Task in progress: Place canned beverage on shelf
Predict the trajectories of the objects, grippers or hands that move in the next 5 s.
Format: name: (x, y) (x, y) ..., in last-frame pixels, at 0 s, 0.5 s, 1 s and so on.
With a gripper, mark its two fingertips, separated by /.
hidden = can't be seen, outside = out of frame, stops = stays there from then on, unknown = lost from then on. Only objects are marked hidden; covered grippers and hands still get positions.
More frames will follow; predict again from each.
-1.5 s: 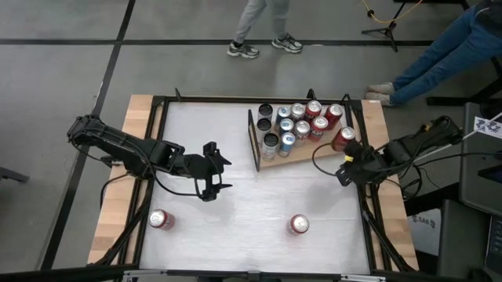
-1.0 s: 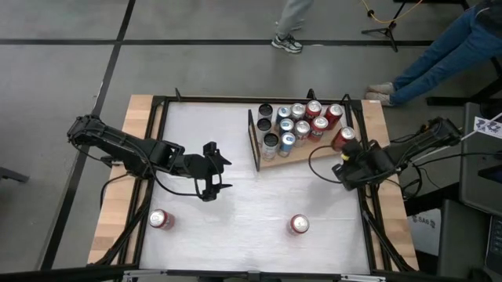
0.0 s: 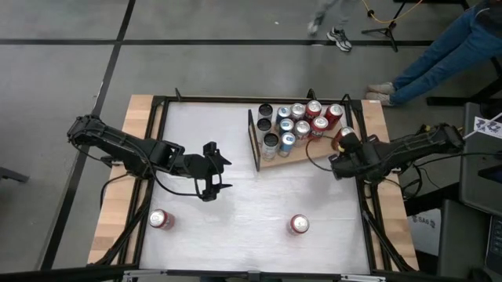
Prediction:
red soda can: (342, 139) (341, 135) (339, 130) (338, 127) stops
robot's left gripper: (232, 164)/(232, 184) (232, 164)/(232, 184) (232, 164)/(232, 184) (232, 164)/(232, 184) (217, 173)/(219, 190) (171, 202)/(181, 214) (149, 213)/(160, 227) (148, 211)/(160, 226) (152, 211)/(163, 226) (154, 210)/(165, 224) (157, 213)/(166, 226)
robot's right gripper: (347, 146)/(347, 146) (346, 141)/(346, 141) (344, 135)/(344, 135) (344, 132)/(344, 132) (340, 140)/(340, 140) (339, 144)/(339, 144) (339, 144)/(339, 144) (339, 144)/(339, 144) (339, 144)/(339, 144) (339, 144)/(339, 144) (337, 148)/(339, 147)

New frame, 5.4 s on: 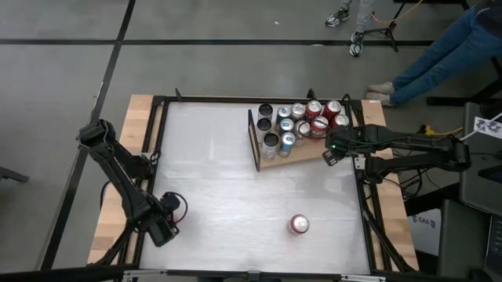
red can with white lettering: (167, 217) hidden hidden (235, 193) (245, 191) (253, 188) stops
robot's left gripper: (159, 213)/(168, 225) (181, 208)/(188, 221) (206, 191)/(211, 204) (231, 183)/(232, 197) (259, 184)/(258, 199) (252, 177)/(252, 192) (251, 177)/(251, 192) (252, 178)/(252, 193) (252, 176)/(253, 194) stops
robot's right gripper: (335, 150)/(340, 147) (334, 157)/(338, 154) (315, 160)/(318, 157) (302, 173)/(304, 169) (301, 175)/(303, 170) (299, 175)/(301, 170) (295, 177)/(297, 172) stops

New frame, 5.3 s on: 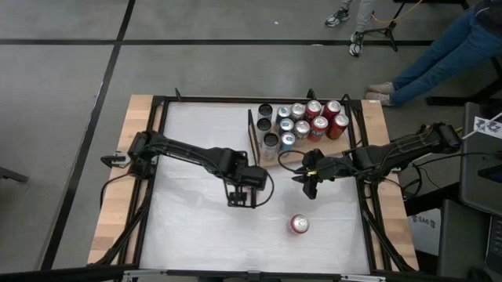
robot's left gripper: (244, 173)/(244, 192) (228, 154)/(230, 176) (203, 162)/(208, 182) (204, 166)/(209, 185) stops
robot's right gripper: (292, 178)/(294, 173) (289, 181)/(293, 170) (283, 184)/(285, 171) (262, 191)/(263, 175) (249, 196)/(250, 179) (250, 189)/(250, 172) (250, 188)/(250, 172) (251, 190)/(251, 174) stops

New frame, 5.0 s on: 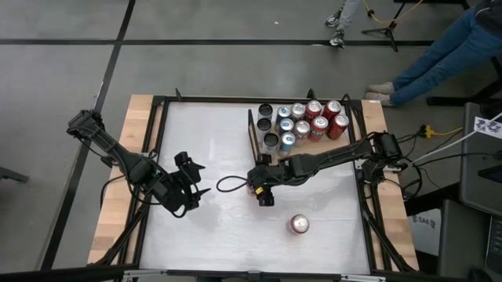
red can with white lettering: (254, 186) (254, 187) (254, 188) (266, 187) (289, 184) (310, 169) (320, 153) (321, 145) (320, 143) stops
robot's right gripper: (252, 193)/(252, 174) (252, 193)/(252, 175) (251, 195)/(251, 178) (263, 196)/(262, 181) (285, 191)/(284, 175) (308, 171)/(310, 155) (318, 157)/(322, 142) (316, 150)/(319, 136) stops

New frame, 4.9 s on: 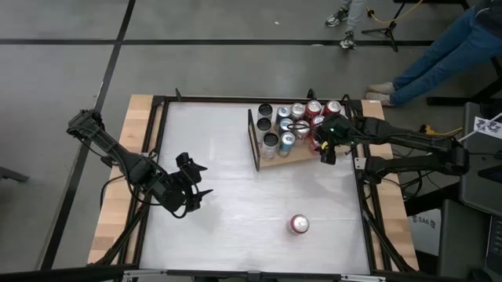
robot's left gripper: (208, 169)/(213, 189) (208, 169)/(213, 189) (208, 169)/(213, 189) (208, 169)/(213, 189) (208, 169)/(213, 189) (208, 169)/(213, 189) (208, 169)/(213, 189) (209, 162)/(216, 182) stops
robot's right gripper: (315, 148)/(318, 134) (316, 150)/(319, 133) (316, 148)/(319, 131) (316, 148)/(319, 131) (317, 146)/(321, 129) (321, 143)/(326, 126) (318, 155)/(320, 138) (309, 174)/(306, 155) (298, 196)/(293, 178) (295, 205)/(290, 186) (295, 217)/(293, 195)

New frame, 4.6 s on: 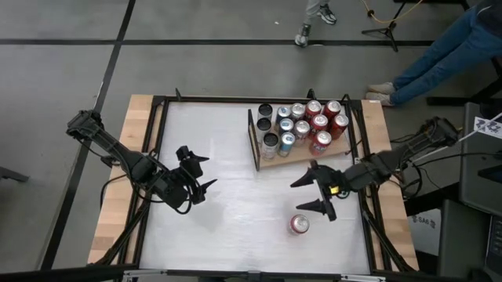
robot's right gripper: (296, 207)/(291, 187) (293, 219)/(293, 196) (287, 226)/(292, 206) (295, 222)/(308, 210) (294, 224)/(309, 215) (291, 225)/(307, 217) (291, 228)/(307, 220) (290, 229)/(306, 221) (291, 229)/(305, 220) (290, 225)/(298, 211) (288, 222)/(285, 205)

